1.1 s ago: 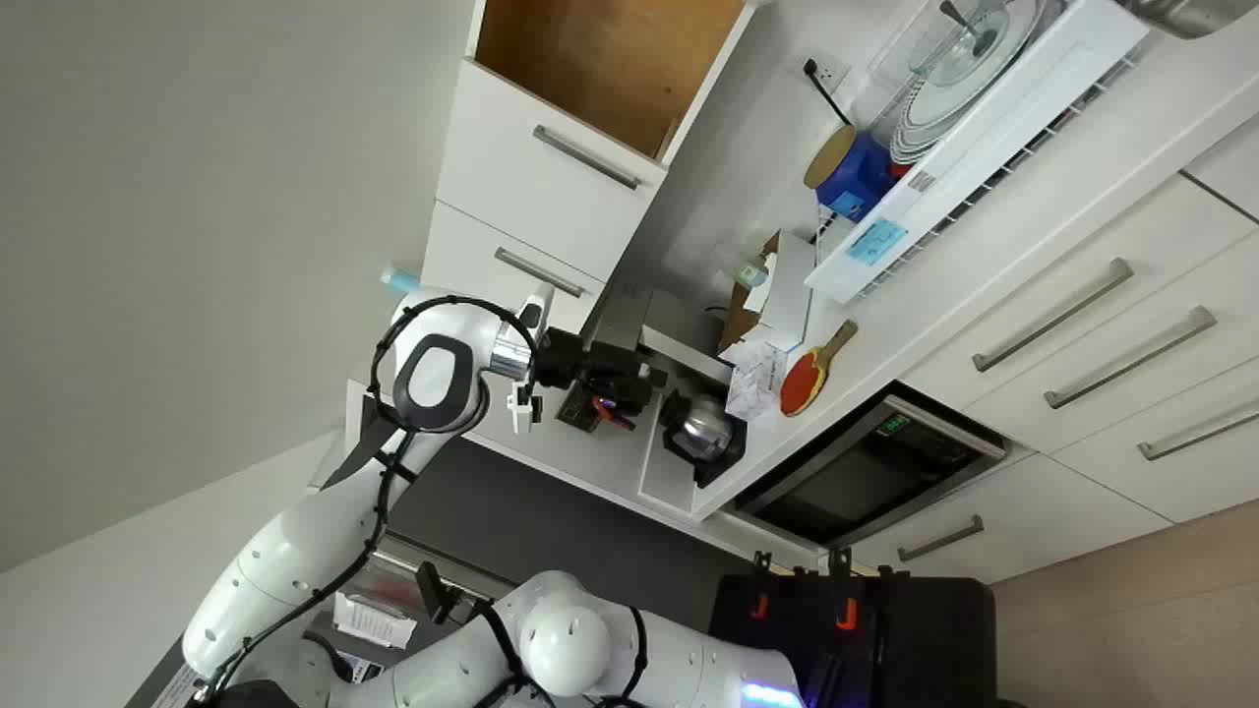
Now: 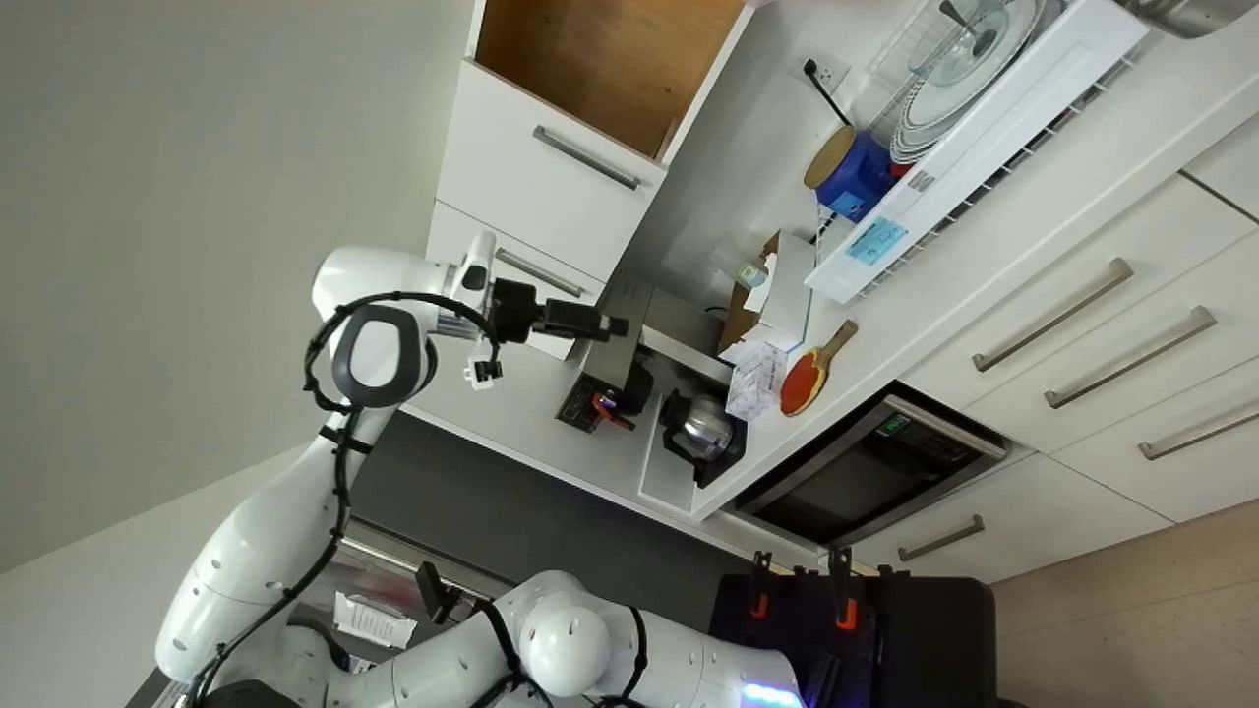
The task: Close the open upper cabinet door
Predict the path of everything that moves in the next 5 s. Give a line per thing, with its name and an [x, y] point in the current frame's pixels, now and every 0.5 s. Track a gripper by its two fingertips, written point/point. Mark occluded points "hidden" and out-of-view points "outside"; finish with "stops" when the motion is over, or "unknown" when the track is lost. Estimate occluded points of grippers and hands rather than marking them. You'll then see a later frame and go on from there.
gripper: [625, 327]/[608, 334] [566, 243]/[547, 242] [572, 220]/[548, 211] [620, 118]/[585, 93] [663, 40]/outside [667, 31]/outside outside outside outside outside outside

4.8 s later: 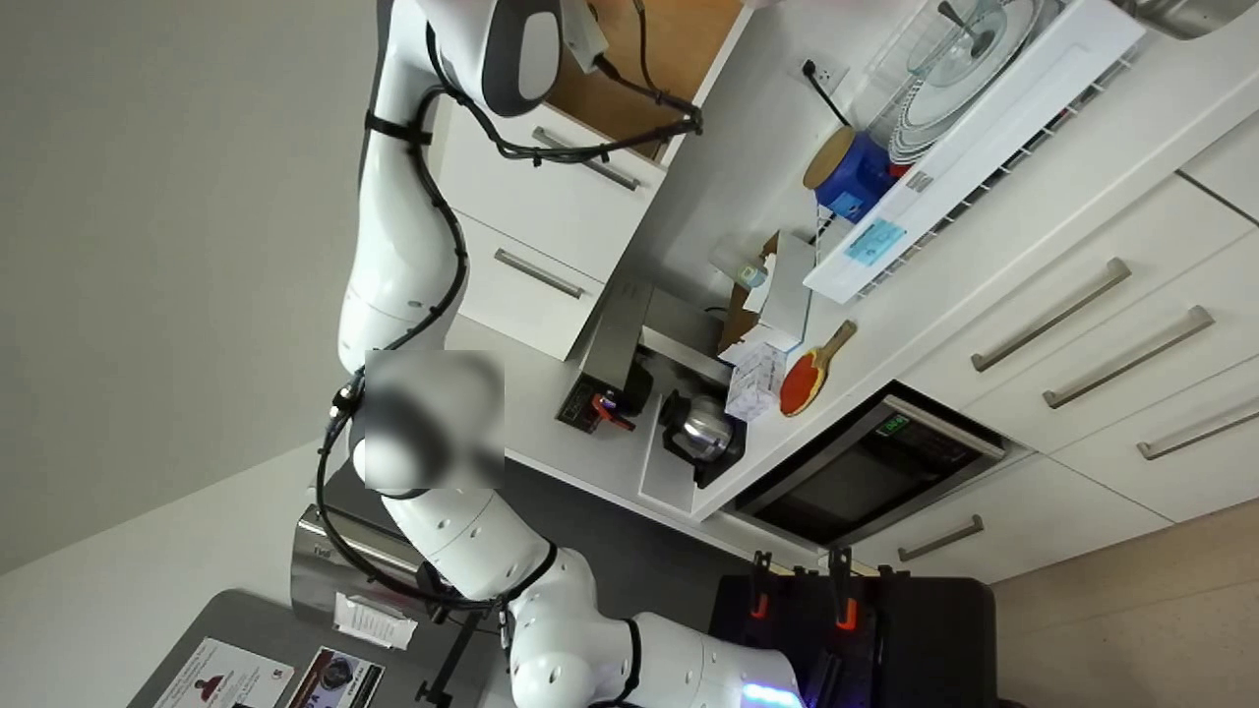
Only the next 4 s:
white cabinet door with metal handle: hidden hidden hidden [635, 42] [609, 54] [602, 59] [597, 63] [607, 58] [610, 57]
gripper: outside outside [659, 40]/[658, 39] [633, 90]/[633, 90] [607, 133]/[607, 133] [604, 145]/[604, 145] [607, 143]/[606, 142] [610, 143]/[610, 143] [666, 131]/[666, 131]

